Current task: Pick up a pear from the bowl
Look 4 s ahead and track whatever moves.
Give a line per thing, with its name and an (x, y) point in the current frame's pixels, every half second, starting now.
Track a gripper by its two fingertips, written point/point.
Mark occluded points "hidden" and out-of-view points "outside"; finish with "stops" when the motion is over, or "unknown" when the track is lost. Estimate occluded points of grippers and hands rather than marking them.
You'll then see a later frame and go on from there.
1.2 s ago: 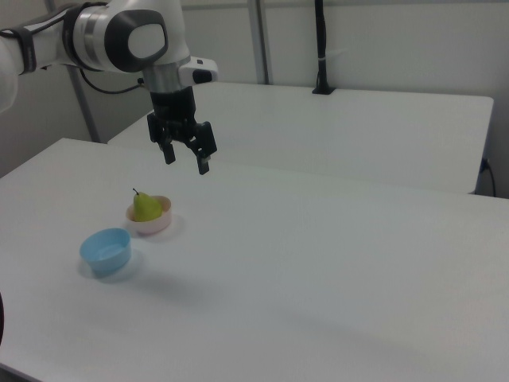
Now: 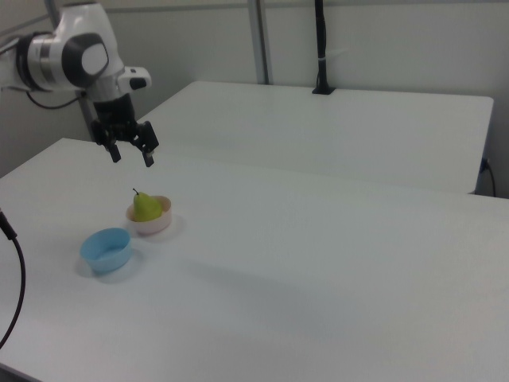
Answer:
green pear: (146, 208) (146, 208) (147, 207) (148, 206) (178, 216) (209, 226) (232, 233) stops
gripper: (150, 166)/(120, 162) (153, 195)/(126, 192) (154, 211)/(132, 209) (154, 211)/(137, 210) (157, 177)/(140, 176) (222, 196)/(202, 193) (242, 234)/(222, 233) (247, 205)/(217, 203) (210, 161)/(177, 158)

